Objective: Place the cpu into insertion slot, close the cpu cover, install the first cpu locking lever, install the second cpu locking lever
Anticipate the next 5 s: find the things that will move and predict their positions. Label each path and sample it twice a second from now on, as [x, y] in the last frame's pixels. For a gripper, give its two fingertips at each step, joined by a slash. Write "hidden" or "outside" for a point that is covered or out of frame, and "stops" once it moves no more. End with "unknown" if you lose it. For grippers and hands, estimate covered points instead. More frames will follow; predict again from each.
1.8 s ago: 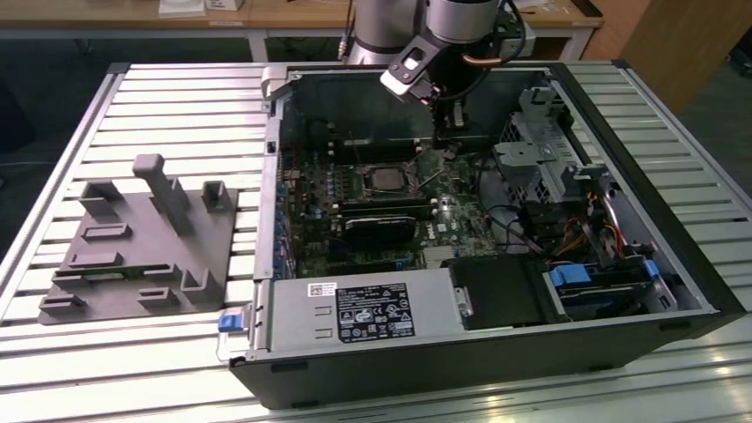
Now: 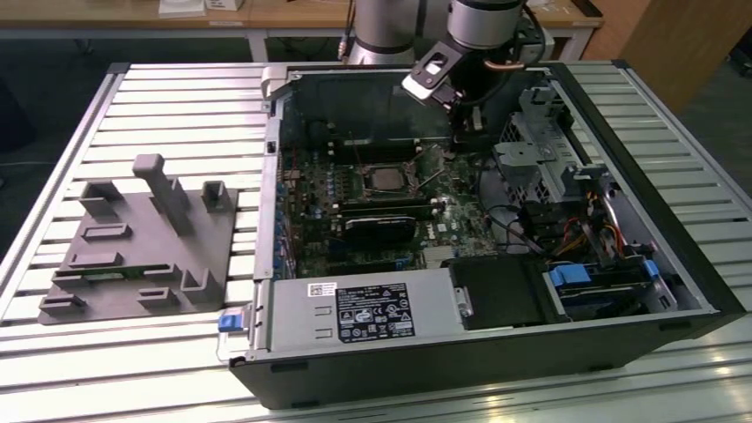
gripper: [454, 156]/[454, 156] [454, 160]/[454, 160] [453, 164]/[453, 164] [452, 167]/[452, 167] [452, 168]/[452, 168] [450, 168]/[450, 168] [444, 168]/[444, 168] [440, 169]/[440, 168] [440, 169]/[440, 168] [437, 169]/[437, 169] [432, 169]/[432, 169]

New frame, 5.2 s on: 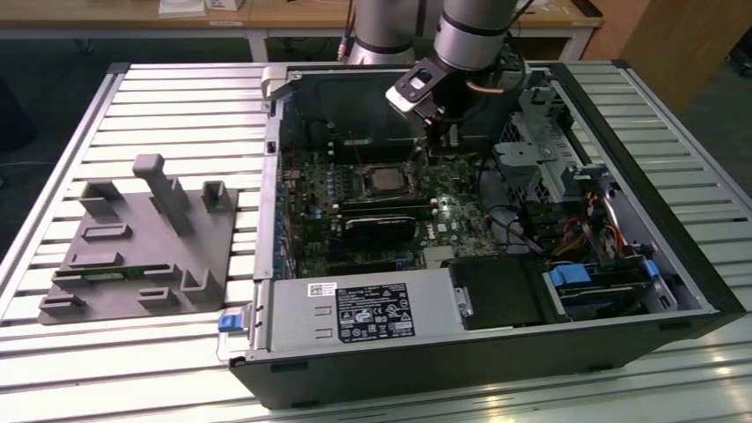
metal cpu locking lever: [419, 172] [413, 172] [407, 173] [404, 175] [402, 178] [399, 180] stops
gripper: [429, 169]/[429, 169] [422, 170]/[422, 169] [415, 170]/[415, 170] [406, 171]/[406, 170] [397, 171]/[397, 171] [390, 172]/[390, 172] [392, 172]/[392, 172] [394, 174]/[394, 173] [390, 176]/[390, 176] stops

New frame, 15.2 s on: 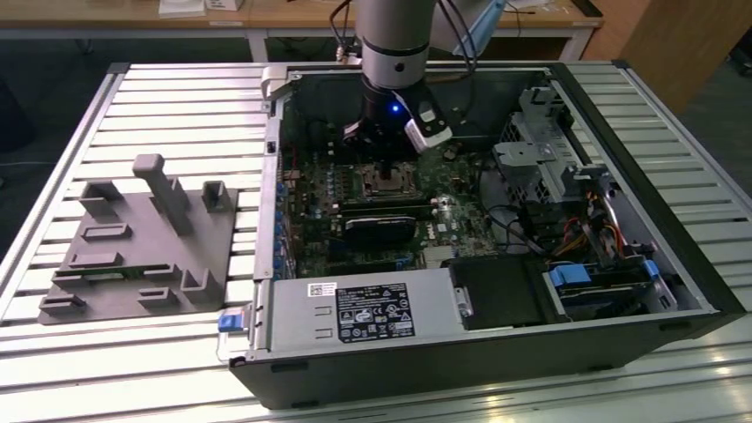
gripper: [386, 181]/[385, 181] [384, 181]/[383, 181] [379, 182]/[378, 182] [375, 183]/[375, 183] [373, 185]/[373, 185] [372, 186]/[371, 186] [371, 187]/[371, 187] [371, 187]/[371, 187] [373, 187]/[373, 187] stops

